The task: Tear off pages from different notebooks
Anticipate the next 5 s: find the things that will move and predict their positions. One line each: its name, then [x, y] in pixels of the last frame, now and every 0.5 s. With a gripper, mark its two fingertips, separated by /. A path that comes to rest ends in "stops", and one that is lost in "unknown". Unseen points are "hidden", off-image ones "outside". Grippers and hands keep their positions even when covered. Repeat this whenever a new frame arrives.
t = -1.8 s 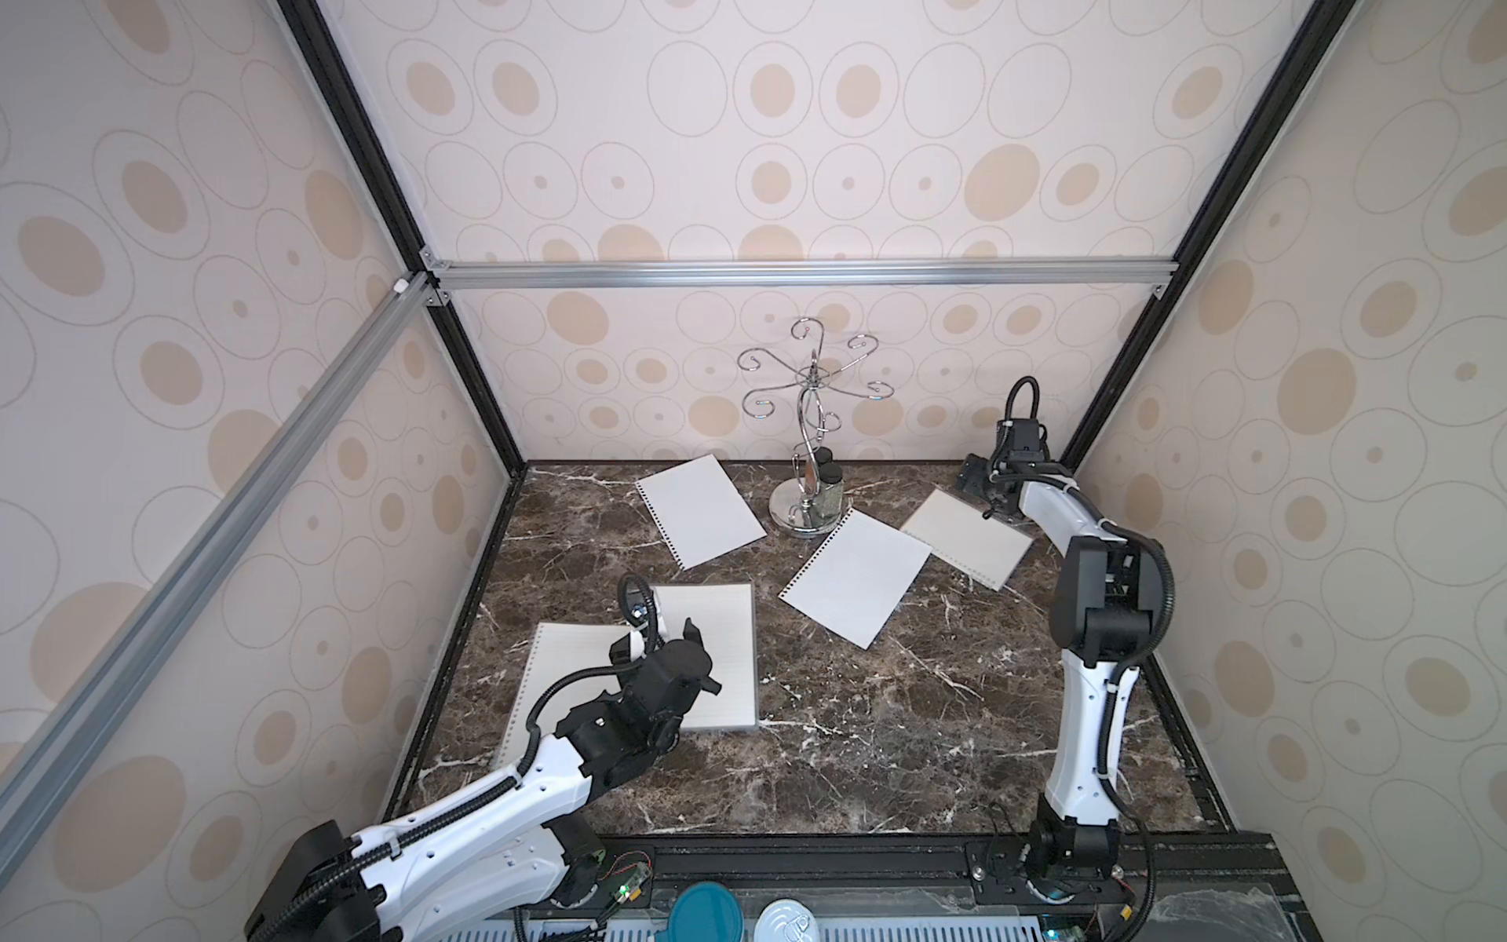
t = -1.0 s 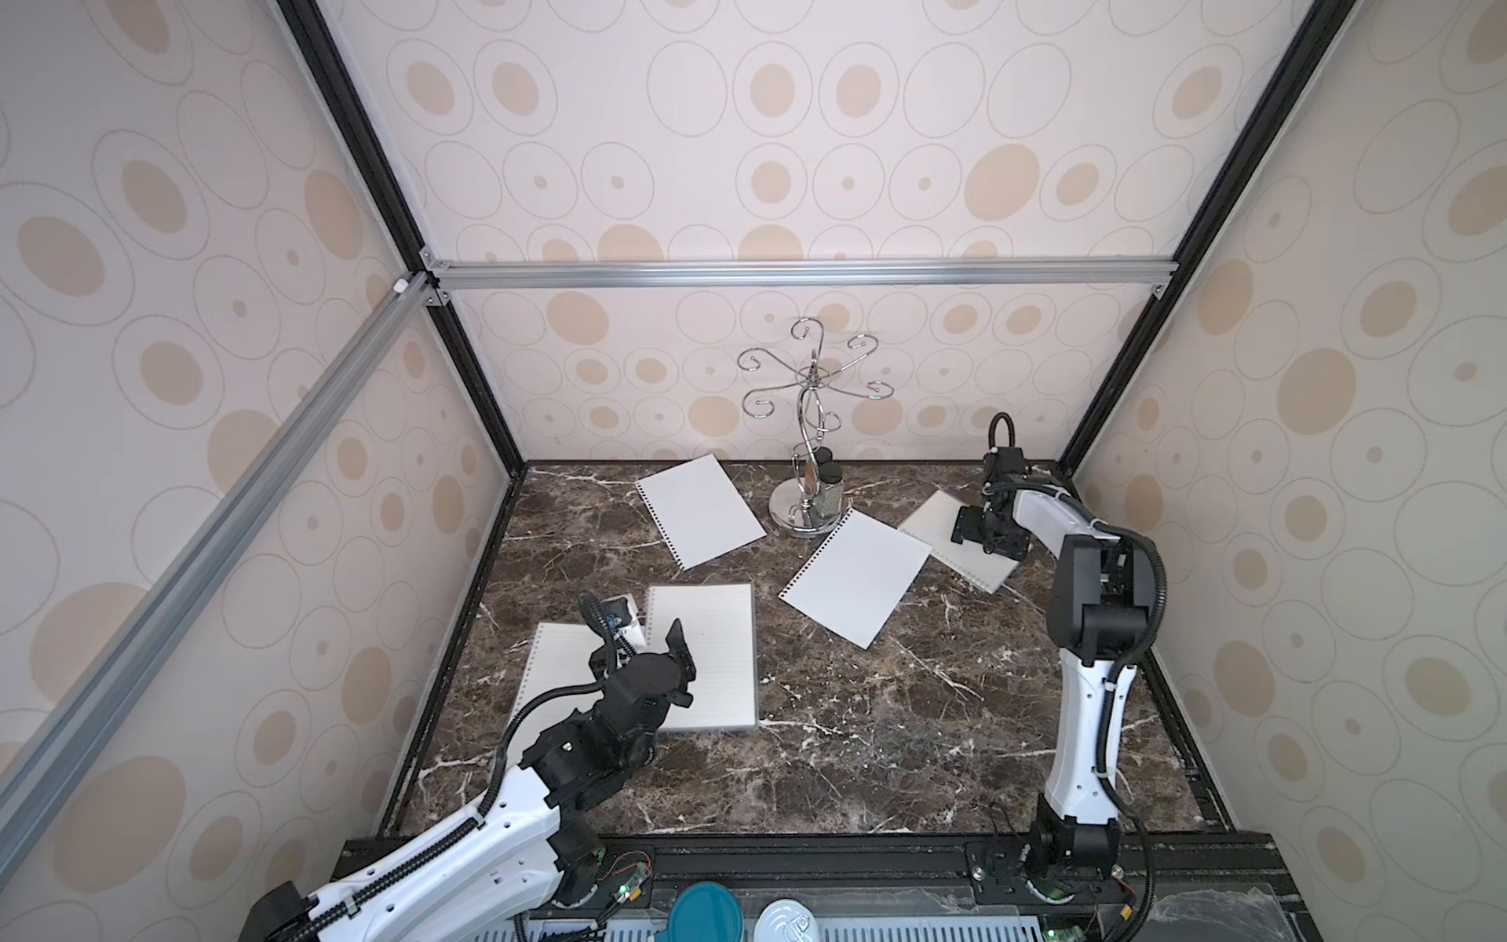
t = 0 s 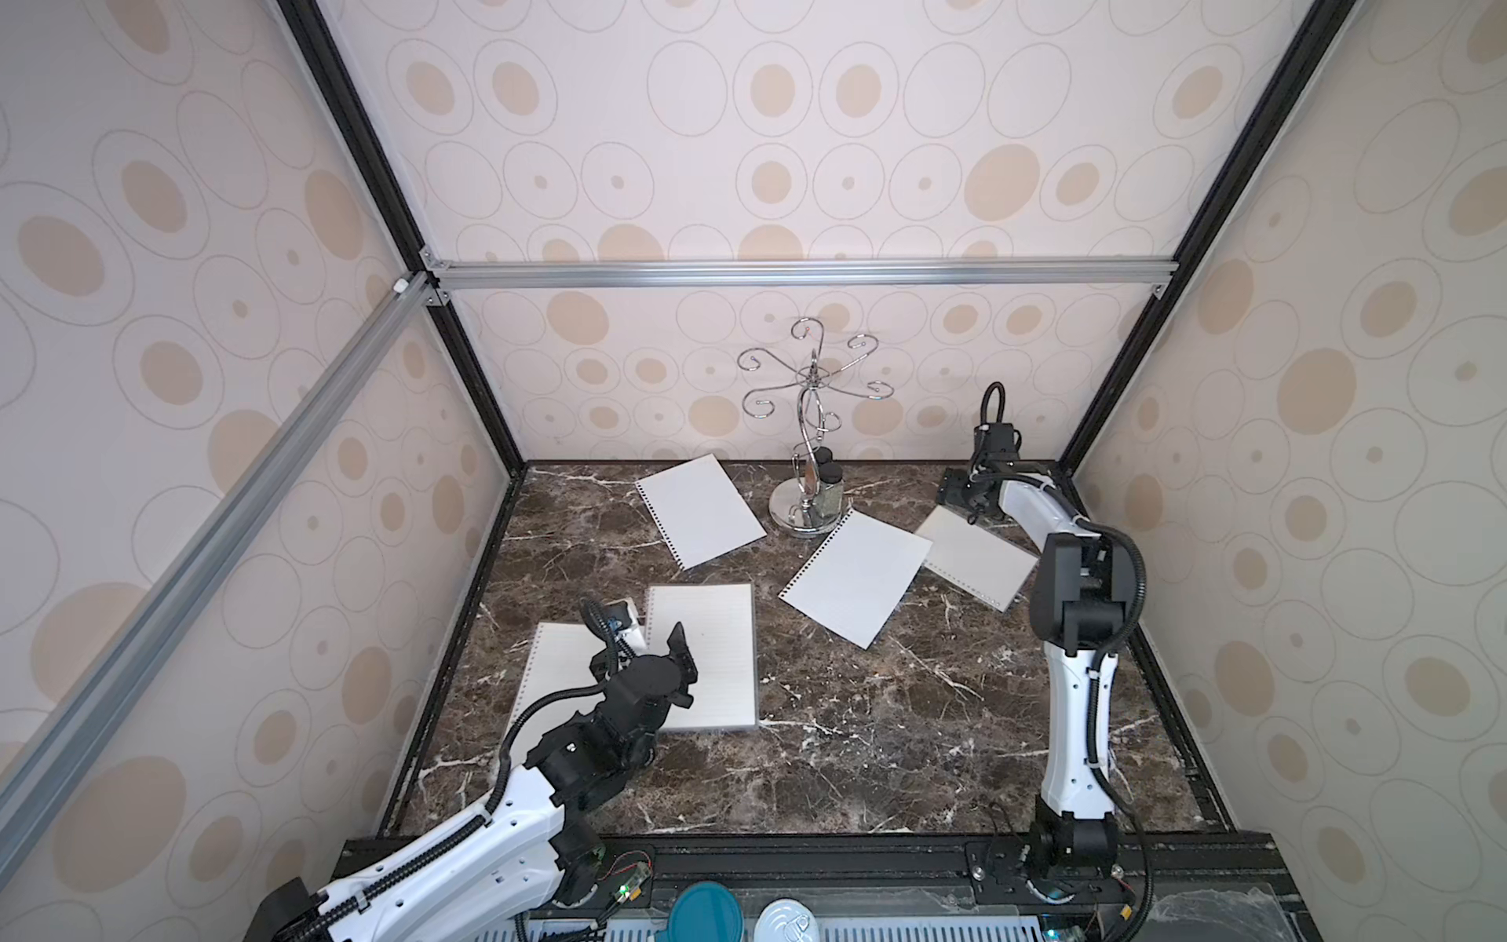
cream spiral notebook: [972, 556] [973, 557] [975, 563] [987, 615] [987, 641] [987, 668] [983, 694] [980, 702] [980, 702] [964, 700] [956, 699]
robot's left gripper: [627, 639]/[679, 626] [621, 634]/[673, 620] [609, 638]/[662, 622] [604, 640]/[658, 624] [644, 641]/[695, 632] [676, 641]/[724, 636] [673, 643]/[721, 638] [695, 649]/[739, 644] [778, 681]/[822, 683] stops
robot's right gripper: [956, 484]/[996, 496] [939, 494]/[978, 500] [947, 506]/[984, 509] [959, 560]/[995, 574] [979, 581]/[1013, 606] [996, 586]/[1027, 614] [991, 624]/[1019, 657] [964, 629]/[997, 662] [1070, 641]/[1105, 690] [1034, 660]/[1059, 705] [961, 678]/[985, 719]

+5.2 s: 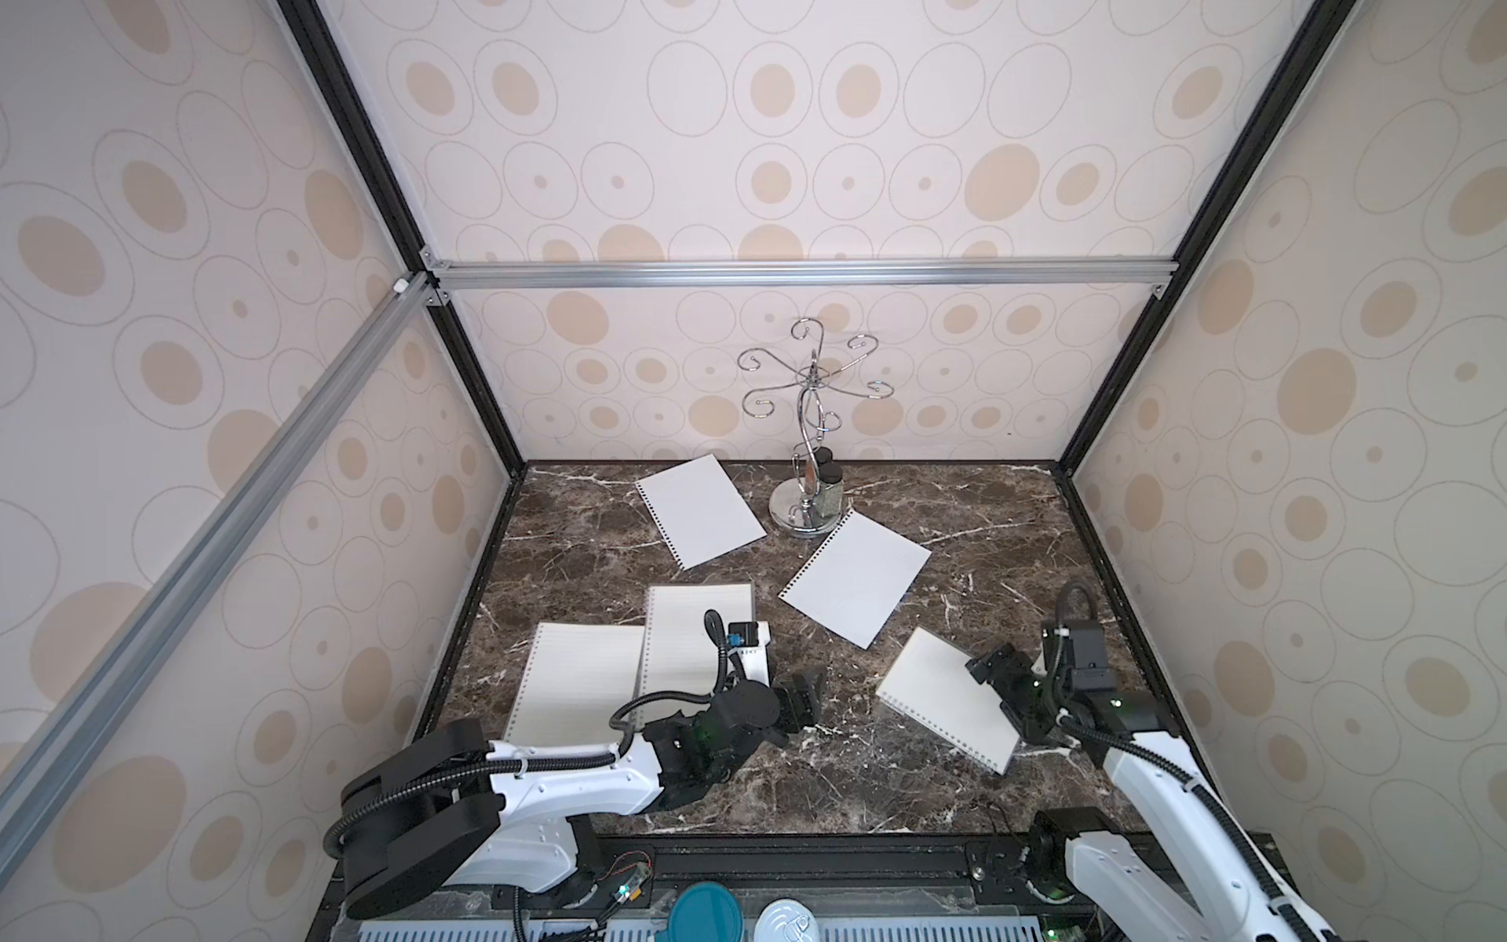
cream spiral notebook: [956, 699] [956, 699] [956, 699] [928, 714] [897, 709] [868, 697] [845, 691] [834, 692] stops
robot's left gripper: [778, 670]/[824, 670] [779, 669]/[826, 670] [781, 674]/[828, 675] [781, 673]/[828, 674] [773, 670]/[822, 671] [760, 645]/[813, 645] [766, 610]/[822, 608] [765, 598]/[819, 588] [752, 618]/[804, 607] [750, 627]/[802, 617] [756, 628]/[807, 619]
robot's right gripper: [975, 664]/[1008, 706] [1027, 649]/[1067, 688] [1010, 638]/[1044, 674] [952, 682]/[986, 716] [890, 691]/[927, 717] [871, 659]/[904, 677] [858, 648]/[876, 656] [849, 648]/[861, 650] [871, 658]/[898, 667] [855, 668]/[879, 676] [850, 666]/[868, 672]

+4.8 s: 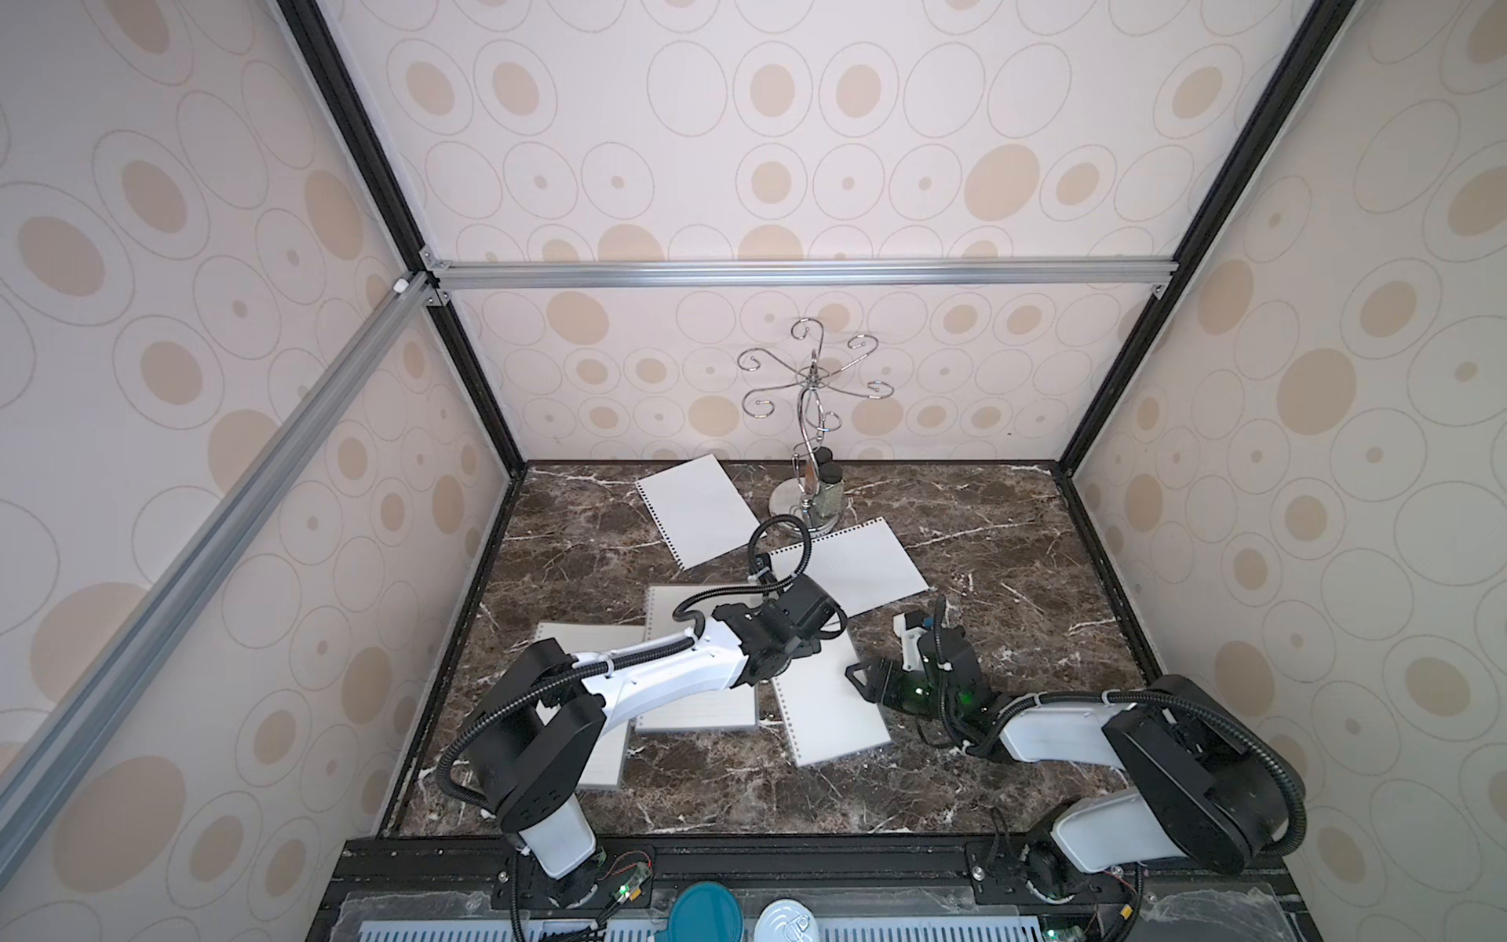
robot's left gripper: [751, 631]/[802, 622] [759, 625]/[810, 616] [778, 611]/[829, 604] [776, 614]/[828, 608] [756, 608]/[811, 596] [763, 613]/[813, 603] [768, 627]/[802, 621] [765, 629]/[777, 626] stops
robot's right gripper: [850, 671]/[871, 678] [848, 662]/[865, 667] [836, 662]/[849, 663] [817, 667]/[823, 666] [812, 668]/[818, 667] [798, 673]/[805, 670] [789, 670]/[796, 666] [804, 658]/[821, 649] [844, 616]/[872, 622] [851, 608]/[880, 622] [850, 652]/[879, 653]

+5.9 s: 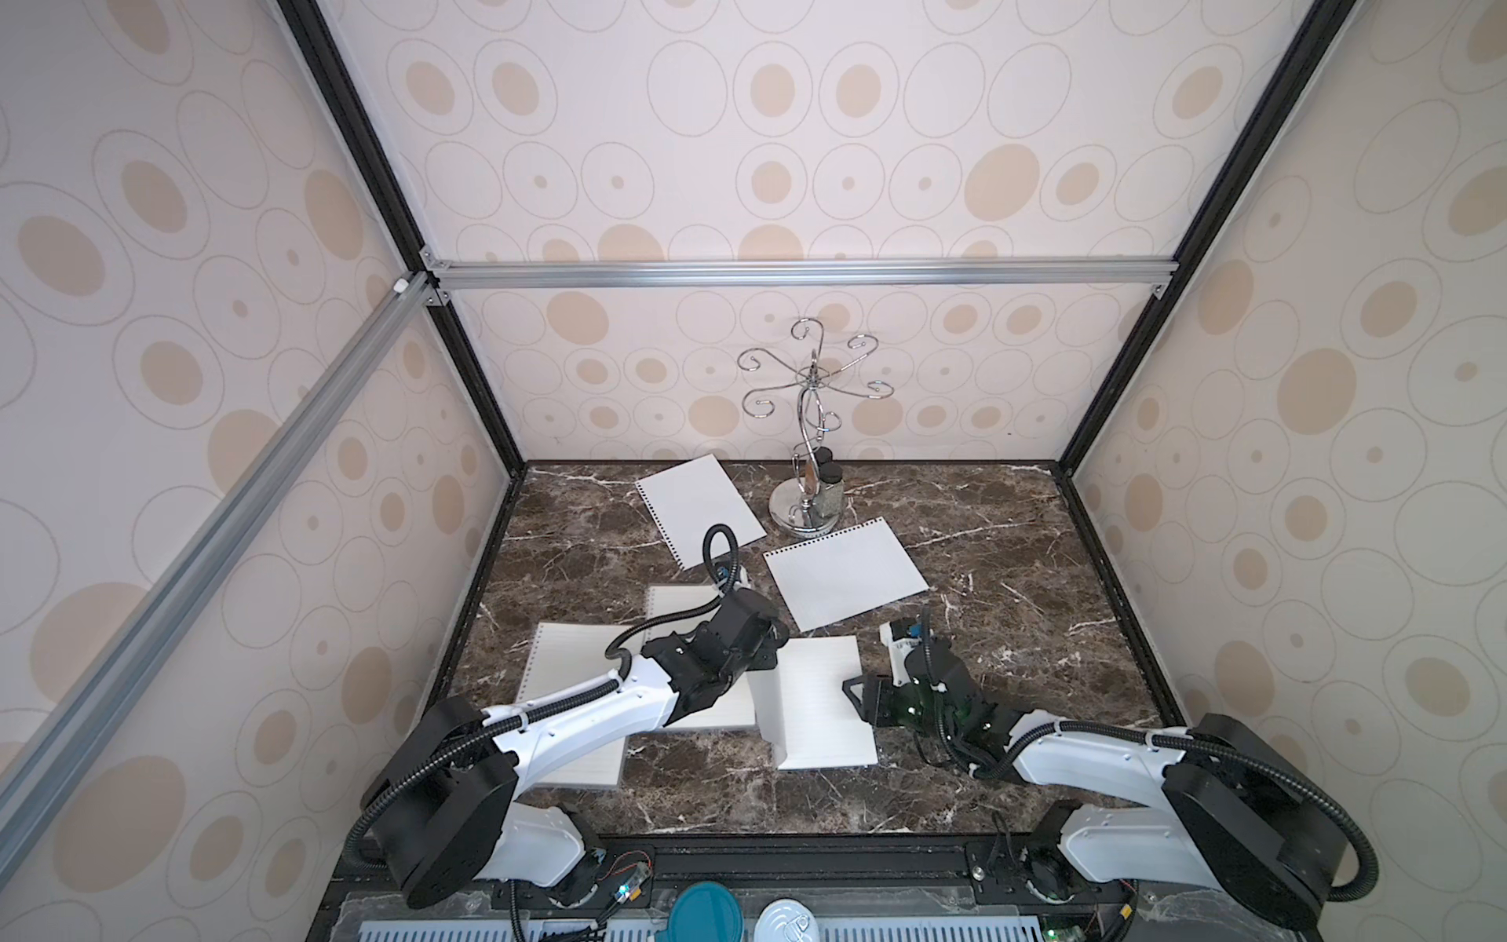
robot's right gripper: [846, 685]/[864, 685] [862, 728]/[886, 717] [873, 756]/[895, 743] [866, 758]/[886, 745] [865, 757]/[888, 740] [865, 759]/[890, 741] [870, 751]/[897, 735] [868, 748]/[897, 732] [869, 754]/[897, 738] [867, 736]/[899, 721] [876, 706]/[906, 702]

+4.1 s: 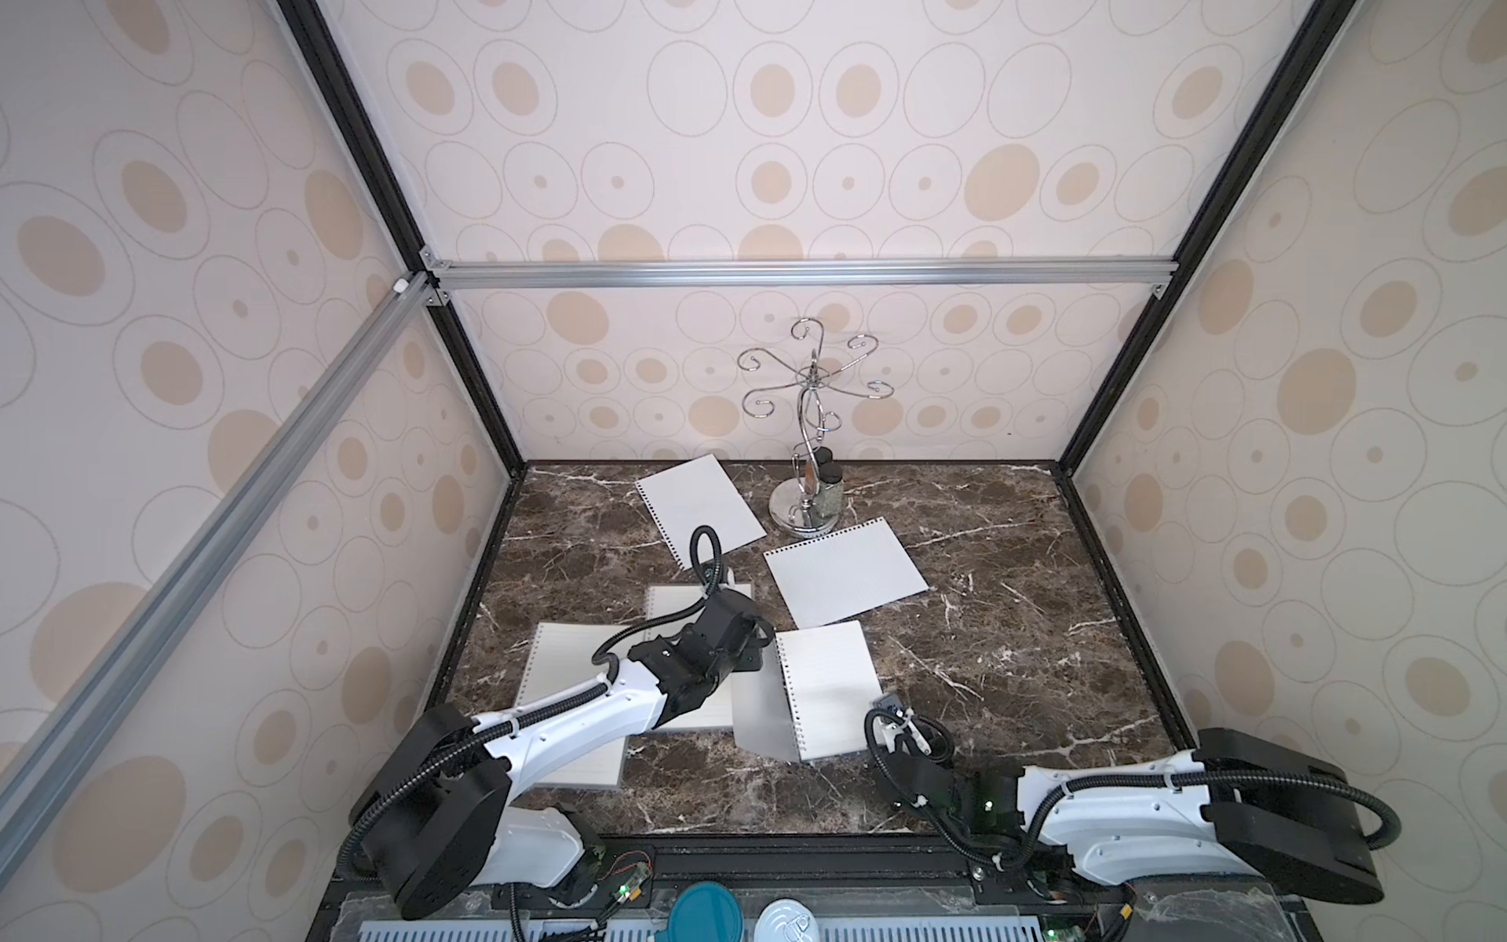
robot's right gripper: [870, 751]/[898, 736] [866, 734]/[899, 719] [877, 695]/[905, 694] [864, 688]/[882, 692] [861, 678]/[878, 682] [862, 681]/[874, 683] [839, 693]/[865, 683] [843, 692]/[872, 676] [857, 696]/[887, 683] [848, 699]/[876, 686] [842, 696]/[866, 681]

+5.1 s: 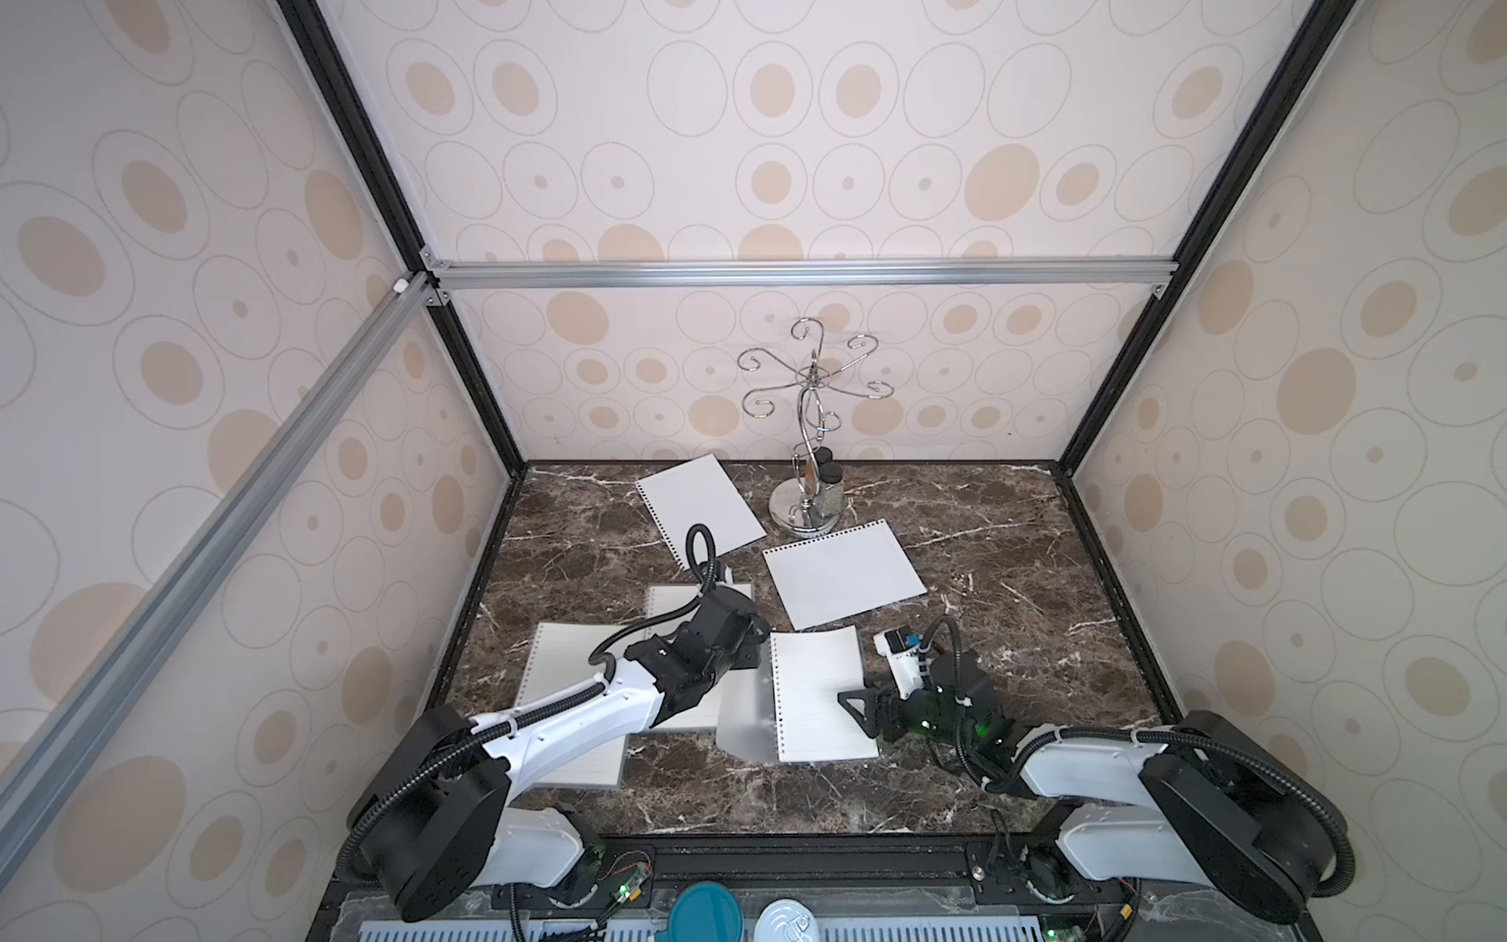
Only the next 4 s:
robot's right gripper: [841, 698]/[865, 683] [832, 696]/[857, 680] [826, 702]/[853, 683] [824, 707]/[851, 687] [824, 710]/[849, 691] [821, 707]/[846, 689] [816, 705]/[841, 687] [818, 701]/[836, 686] [822, 692]/[824, 691]

